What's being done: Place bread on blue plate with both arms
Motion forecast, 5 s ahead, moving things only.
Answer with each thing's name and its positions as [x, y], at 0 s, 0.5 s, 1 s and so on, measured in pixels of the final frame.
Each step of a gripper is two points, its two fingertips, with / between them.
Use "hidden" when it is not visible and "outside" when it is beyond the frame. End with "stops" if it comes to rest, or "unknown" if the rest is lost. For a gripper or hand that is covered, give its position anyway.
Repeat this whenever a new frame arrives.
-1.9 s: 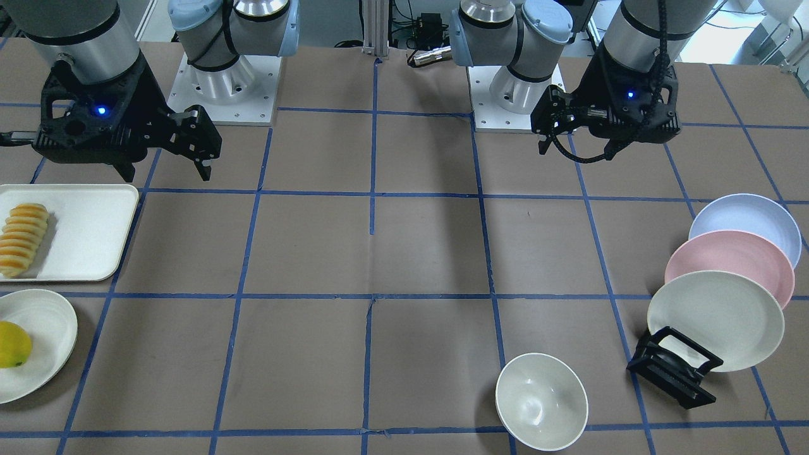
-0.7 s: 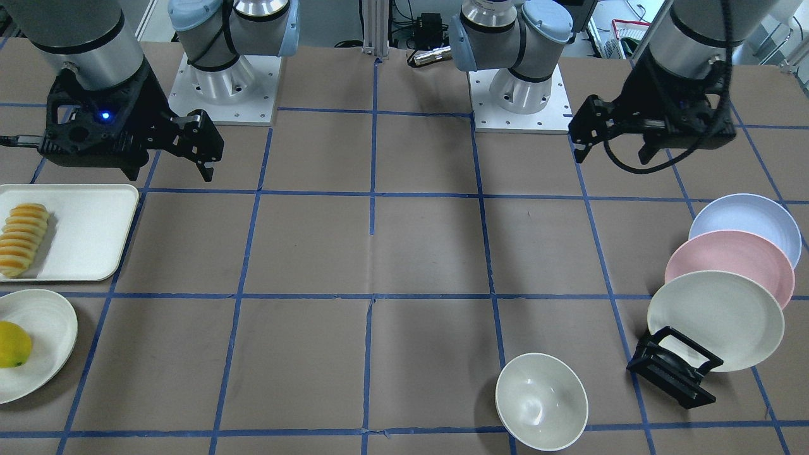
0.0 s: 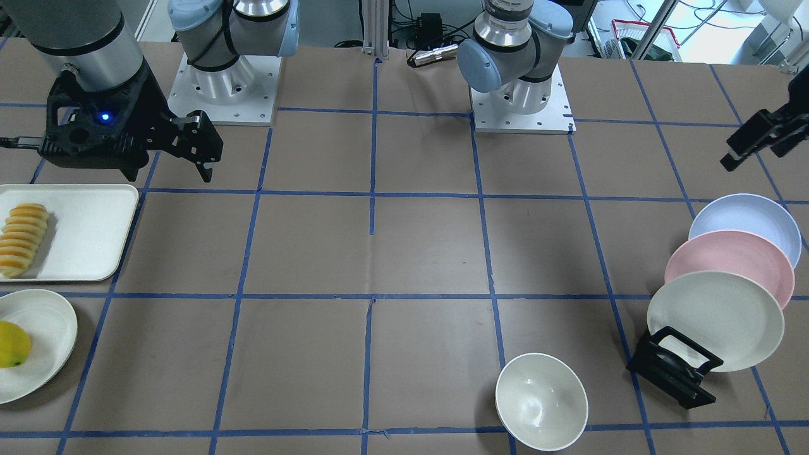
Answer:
blue plate: [746, 235] [746, 235] [746, 235] [746, 235] [746, 235] [746, 235] [746, 235] [748, 232] [752, 225] [763, 204] [755, 191]
robot's left gripper: [775, 154]/[729, 166] outside/[791, 175] outside outside/[795, 228] outside/[779, 228] [801, 219]/[773, 226] [793, 221]/[776, 226] [791, 222]/[784, 224] [794, 219]/[794, 219] outside outside
robot's right gripper: [208, 176]/[140, 176] [207, 177]/[139, 176] [206, 177]/[139, 176] [189, 180]/[122, 179] [101, 186]/[37, 187] [41, 215]/outside [25, 222]/outside [25, 230]/outside [33, 244]/outside [39, 249]/outside [40, 253]/outside

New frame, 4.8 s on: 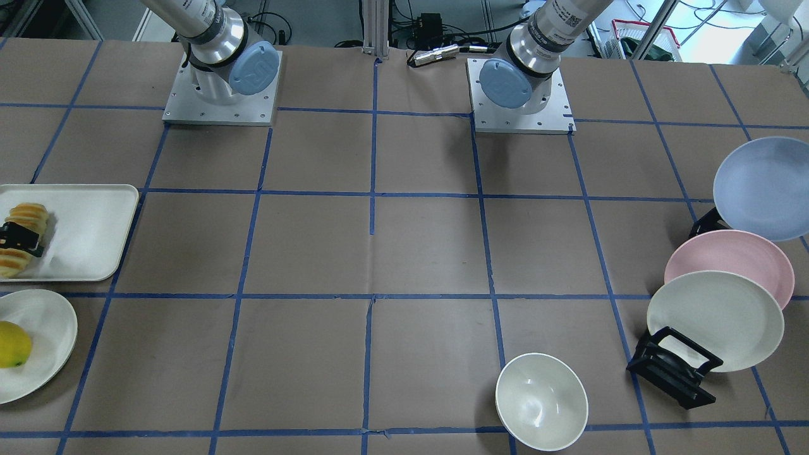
blue plate: [770, 188] [733, 195] [696, 202] [618, 235] [504, 293] [436, 312] [397, 305] [364, 300] stops
striped bread loaf: [22, 239] [23, 238] [24, 237] [18, 236] [7, 235] [29, 242] [72, 254] [118, 265] [185, 273] [253, 280] [316, 288]
robot's left gripper: outside outside [792, 155]/[792, 155] [676, 213]/[676, 213] [559, 276]/[559, 276] [462, 296]/[462, 296] [422, 290]/[422, 290] [414, 285]/[414, 285] [435, 281]/[408, 288] [518, 288]/[474, 302] [592, 244]/[539, 259]
robot's right gripper: [41, 252]/outside [46, 252]/[4, 253] [43, 253]/[15, 254] [28, 255]/[12, 255] [11, 258]/outside [16, 258]/[1, 258] [65, 271]/[49, 271] [125, 282]/[110, 282] [202, 286]/[187, 285] [288, 296]/[274, 295] [333, 306]/[318, 304]

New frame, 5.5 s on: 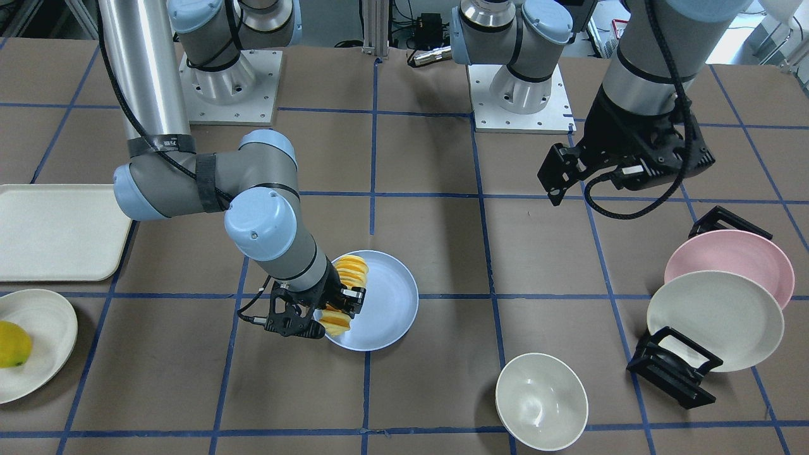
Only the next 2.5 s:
robot's left gripper: [611, 189]/[555, 204] [598, 170]/[541, 181] [596, 173]/[538, 175] stops
robot's right gripper: [349, 311]/[332, 308] [358, 308]/[337, 305] [367, 314]/[323, 308] [307, 302]/[256, 297] [236, 236]/[171, 234] [226, 200]/[159, 199]

